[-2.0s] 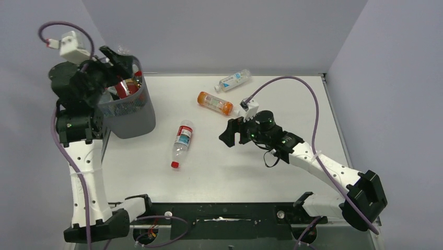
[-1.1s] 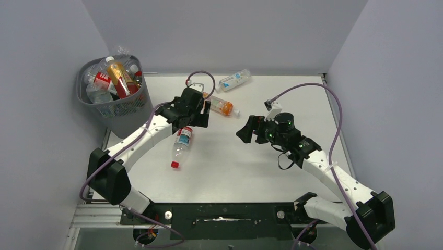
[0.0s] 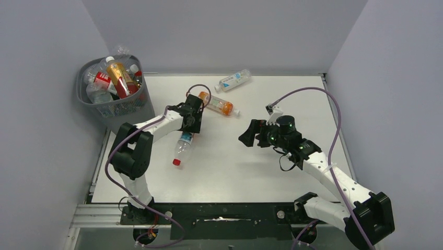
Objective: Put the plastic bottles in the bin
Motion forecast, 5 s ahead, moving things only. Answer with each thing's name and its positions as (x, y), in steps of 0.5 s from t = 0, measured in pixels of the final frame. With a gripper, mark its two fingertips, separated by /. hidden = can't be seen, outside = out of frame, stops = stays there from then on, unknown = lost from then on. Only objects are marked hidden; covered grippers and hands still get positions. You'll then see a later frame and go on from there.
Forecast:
clear bottle with red cap and red label: (185, 142) (172, 94) (117, 80) (113, 80) (110, 80) stops
robot's left gripper: (185, 129)/(194, 131) (170, 72)/(182, 72) (97, 48)/(112, 44) (94, 50)/(109, 47) (91, 52)/(106, 48) (91, 61)/(111, 55) (76, 60)/(99, 49) (92, 53)/(115, 45) (150, 63)/(170, 61) (191, 95)/(207, 92) (203, 103)/(216, 96)
robot's right gripper: (240, 137)/(256, 136) (240, 137)/(256, 136) (240, 141)/(255, 140) (239, 142)/(255, 141) (238, 142)/(253, 141) (238, 143)/(253, 142) (238, 143)/(253, 142) (237, 116)/(253, 116) (233, 100)/(247, 100) (239, 98)/(252, 99) (240, 105)/(252, 106)

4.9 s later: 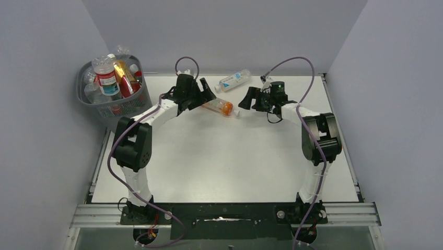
orange bottle with white cap: (217, 104) (217, 104) (218, 105) (216, 103) (213, 104) (210, 109) (209, 110) (204, 91) (165, 33) (95, 30) (46, 38)
robot's left gripper: (201, 103)/(215, 97) (206, 106)/(219, 98) (204, 110)/(217, 101) (199, 111)/(211, 102) (196, 107)/(209, 98) (198, 107)/(212, 99) (203, 112)/(211, 107) (204, 92)/(212, 89) (144, 17)/(155, 14) (44, 18)/(62, 9) (30, 38)/(43, 29)
robot's right gripper: (240, 105)/(252, 106) (241, 95)/(252, 97) (230, 101)/(237, 102) (224, 116)/(230, 116) (223, 121)/(227, 121) (222, 127)/(226, 126) (219, 129)/(222, 129) (221, 131)/(231, 127) (222, 132)/(234, 126) (222, 144)/(234, 137) (222, 148)/(233, 141)

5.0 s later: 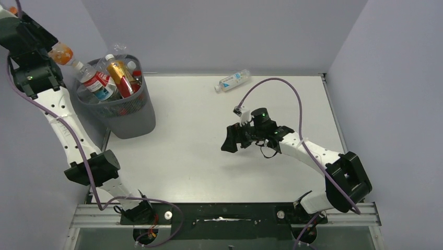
clear bottle with red cap and red label: (99, 85) (105, 86) (107, 86) (107, 86) (108, 86) (110, 86) (113, 86) stops
orange bottle with white cap: (44, 39) (52, 30) (73, 30) (78, 38) (83, 45) (87, 50) (90, 55) (93, 58) (93, 57) stops
gold and red bottle: (120, 77) (120, 77) (121, 77) (121, 76) (121, 76) (123, 75) (125, 73) stops
robot's left gripper: (29, 39)/(41, 30) (33, 23)/(46, 15) (71, 31)/(83, 26) (70, 37)/(82, 32) (69, 39)/(82, 36) (65, 44)/(78, 41) (75, 50)/(88, 48) (83, 53)/(96, 51) (86, 62)/(104, 58) (82, 60)/(102, 55) (76, 51)/(100, 45)
robot's right gripper: (222, 148)/(233, 141) (220, 150)/(232, 144) (221, 152)/(232, 146) (222, 155)/(233, 149) (215, 161)/(227, 156) (206, 167)/(218, 161) (205, 168)/(218, 162) (205, 167)/(217, 161) (205, 167)/(217, 161) (204, 168)/(216, 162) (204, 152)/(216, 146)

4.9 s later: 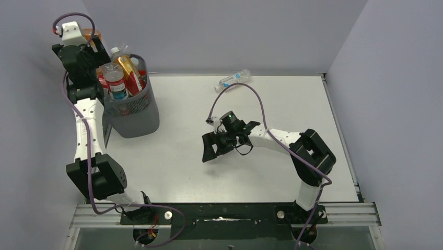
clear bottle with blue and white label: (233, 81) (233, 81) (233, 81) (233, 81) (233, 81) (236, 82) (238, 84) (236, 81) (229, 61) (188, 36) (119, 33)
robot's left gripper: (76, 52)/(100, 47) (104, 39)/(128, 36) (185, 60)/(202, 62) (210, 70)/(224, 74) (220, 76)/(233, 83) (223, 76)/(235, 84) (231, 86)/(238, 92) (226, 90)/(234, 95) (219, 64)/(230, 69) (186, 44)/(200, 47) (98, 45)/(116, 41)
robot's right gripper: (204, 160)/(216, 154) (232, 107)/(246, 105) (239, 99)/(254, 100) (254, 110)/(270, 112) (254, 120)/(270, 123) (254, 121)/(269, 124) (254, 122)/(269, 125) (256, 124)/(271, 127) (256, 128)/(271, 130) (252, 131)/(266, 132) (245, 135)/(258, 135)

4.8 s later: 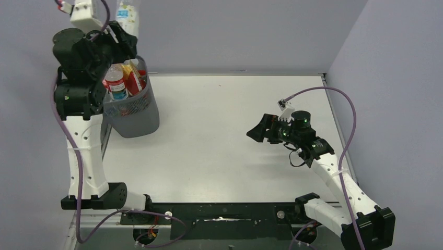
clear bottle with blue and white label: (127, 24) (102, 51) (90, 68) (91, 76) (92, 76) (95, 79) (97, 87) (99, 96) (90, 83) (83, 61) (87, 56)
robot's left gripper: (118, 39)/(135, 37) (86, 61)/(105, 57) (80, 86)/(97, 81) (89, 91)/(105, 86) (88, 89)/(105, 84) (89, 92)/(106, 87) (88, 97)/(111, 89) (93, 94)/(104, 90) (75, 73)/(88, 69) (70, 51)/(83, 48) (71, 44)/(83, 41)
robot's right gripper: (247, 133)/(261, 134) (243, 136)/(256, 136) (241, 140)/(254, 138) (239, 140)/(252, 139) (238, 140)/(251, 139) (237, 140)/(249, 139) (236, 142)/(248, 140) (235, 143)/(247, 141) (235, 143)/(247, 141) (234, 145)/(246, 144) (232, 144)/(244, 143)

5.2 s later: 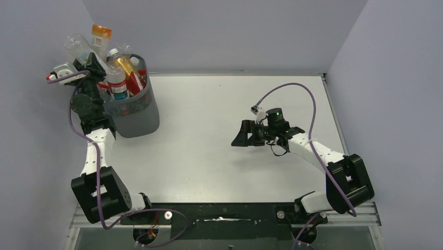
clear bottle with blue and white label: (89, 58) (87, 66) stops
robot's left gripper: (79, 56)/(90, 52) (77, 68)/(93, 60) (78, 78)/(98, 69) (80, 85)/(100, 75) (44, 59)/(70, 44) (71, 68)/(96, 57) (104, 106)/(124, 97) (139, 129)/(156, 124) (144, 128)/(161, 123) (135, 135)/(154, 130) (134, 138)/(151, 133)
robot's right gripper: (232, 144)/(244, 143) (231, 144)/(243, 143) (227, 147)/(239, 146) (224, 150)/(236, 148) (225, 150)/(237, 147) (224, 141)/(237, 138) (234, 130)/(250, 128) (257, 126)/(276, 126) (282, 127)/(303, 131) (300, 130)/(320, 139) (300, 132)/(320, 139)

